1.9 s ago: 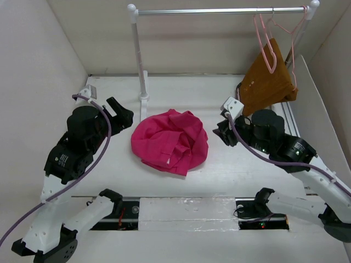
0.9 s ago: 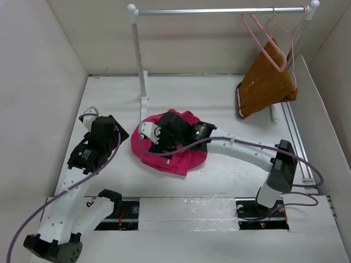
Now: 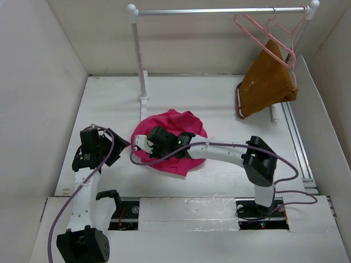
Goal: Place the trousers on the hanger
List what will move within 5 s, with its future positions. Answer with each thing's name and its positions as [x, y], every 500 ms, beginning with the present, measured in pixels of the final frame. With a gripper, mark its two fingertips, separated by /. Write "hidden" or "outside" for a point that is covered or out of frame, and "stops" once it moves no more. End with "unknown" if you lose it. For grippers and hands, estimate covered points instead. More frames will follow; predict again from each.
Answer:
pink trousers: [170, 141] [187, 121] [210, 119] [200, 123] [160, 119] [151, 112] [163, 139] [165, 145] [165, 145] [170, 146] [182, 150]
robot's left gripper: [119, 155]/[129, 144] [129, 152]/[139, 140] [154, 156]/[165, 144] [177, 157]/[189, 147] [136, 120]/[137, 119] [85, 80]/[86, 79] [133, 142]/[145, 130] [131, 131]/[144, 120] [155, 129]/[170, 123] [149, 126]/[165, 120] [126, 122]/[144, 115]
robot's right gripper: [160, 151]/[160, 151] [210, 68]/[210, 68] [220, 71]/[220, 71] [207, 81]/[207, 81] [187, 83]/[187, 83] [207, 62]/[207, 62] [225, 111]/[240, 104] [228, 154]/[238, 150] [231, 166]/[237, 166] [267, 151]/[267, 151] [285, 152]/[302, 159]

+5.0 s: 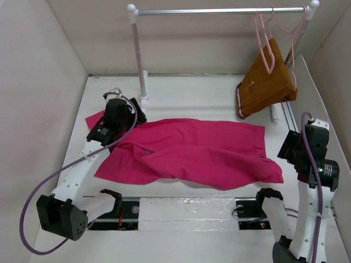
pink trousers: [183, 151] [183, 151] [183, 151] [184, 150] [193, 149] [193, 149] [193, 149] [190, 147] stops
robot's left gripper: [126, 122]/[144, 115] [108, 127]/[120, 115] [112, 111]/[127, 99] [109, 113]/[122, 102] [104, 113]/[117, 102] [109, 111]/[123, 103] [113, 108]/[114, 107] [92, 104]/[93, 103] [92, 110]/[101, 99] [90, 155]/[96, 144] [92, 174]/[93, 162]
robot's right gripper: [285, 152]/[302, 158] [242, 150]/[250, 149] [256, 132]/[269, 135] [259, 130]/[259, 130] [274, 114]/[281, 116] [242, 118]/[255, 118] [217, 133]/[229, 128] [216, 136]/[229, 132] [209, 131]/[211, 130] [198, 146]/[202, 140] [205, 146]/[209, 140]

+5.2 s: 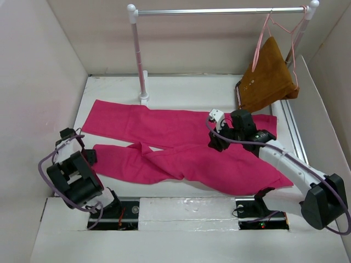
pink trousers: [189, 147] [188, 148] [186, 147] [186, 147] [185, 146] [184, 144] [184, 144] [185, 143] [187, 140] [184, 136] [185, 132]
robot's left gripper: [94, 174]/[95, 163] [88, 157]/[88, 155] [80, 140]/[81, 139] [93, 127]/[94, 126] [92, 129]/[93, 127] [98, 133]/[99, 132] [109, 132]/[110, 131] [105, 131]/[107, 129] [88, 130]/[89, 128] [80, 130]/[82, 129] [84, 121]/[85, 120]
robot's right gripper: [207, 145]/[211, 139] [213, 137]/[218, 131] [237, 150]/[247, 147] [273, 155]/[287, 160] [268, 147]/[269, 147] [278, 146]/[294, 153] [272, 165]/[281, 177] [266, 177]/[272, 186] [288, 163]/[288, 163] [288, 141]/[288, 141] [277, 123]/[277, 123]

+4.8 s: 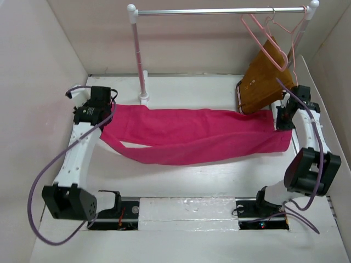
pink trousers: [186, 134] [184, 129] [184, 128] [182, 128] [182, 129] [182, 129] [182, 129] [182, 129] [182, 129] [182, 129] [180, 126]
robot's left gripper: [87, 122]/[88, 121] [80, 115]/[81, 114] [86, 109]/[87, 108] [79, 107]/[80, 106] [78, 111]/[80, 110] [81, 109]/[92, 103] [89, 106]/[100, 100] [94, 119]/[105, 114] [96, 120]/[101, 118] [97, 121]/[98, 121] [93, 105]/[95, 104]
robot's right gripper: [281, 130]/[281, 130] [269, 115]/[269, 115] [251, 105]/[265, 106] [245, 107]/[264, 107] [235, 109]/[252, 108] [224, 116]/[241, 110] [217, 122]/[217, 122] [161, 121]/[165, 113] [158, 121]/[160, 116] [160, 124]/[160, 124] [161, 110]/[161, 110]

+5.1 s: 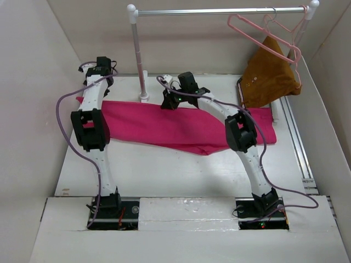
robot's left gripper: [94, 102]/[95, 101] [93, 107]/[105, 101] [78, 121]/[88, 106] [91, 122]/[94, 117] [90, 122]/[94, 116] [92, 119]/[93, 118] [81, 115]/[82, 114] [80, 115]/[81, 114] [74, 135]/[80, 125] [114, 109]/[124, 100] [127, 128]/[136, 123]
robot's right gripper: [162, 108]/[162, 108] [167, 108]/[173, 103] [166, 117]/[166, 117] [166, 126]/[166, 126] [171, 135]/[171, 135] [168, 140]/[168, 140] [168, 142]/[168, 142] [174, 139]/[174, 139] [192, 135]/[197, 129] [242, 142]/[255, 144] [241, 138]/[250, 143]

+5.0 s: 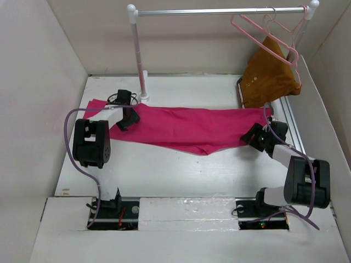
pink trousers: [178, 127] [179, 132] [181, 141] [182, 144] [182, 144] [178, 143] [170, 143] [171, 140] [182, 137] [175, 141] [160, 146]
robot's left gripper: [127, 128]/[136, 123] [123, 133]/[131, 126] [113, 150]/[120, 141] [138, 133]/[148, 127] [136, 148]/[146, 143] [141, 148]/[150, 145] [178, 154]/[179, 154] [188, 156]/[190, 156] [219, 158]/[220, 158] [140, 116]/[141, 115] [107, 109]/[109, 108]
robot's right gripper: [241, 138]/[250, 143] [250, 146]/[250, 146] [256, 157]/[270, 166] [272, 157]/[284, 170] [279, 151]/[284, 159] [281, 138]/[281, 138] [243, 137]/[243, 137] [235, 96]/[235, 96] [246, 82]/[246, 82] [193, 89]/[193, 89] [133, 112]/[133, 112]

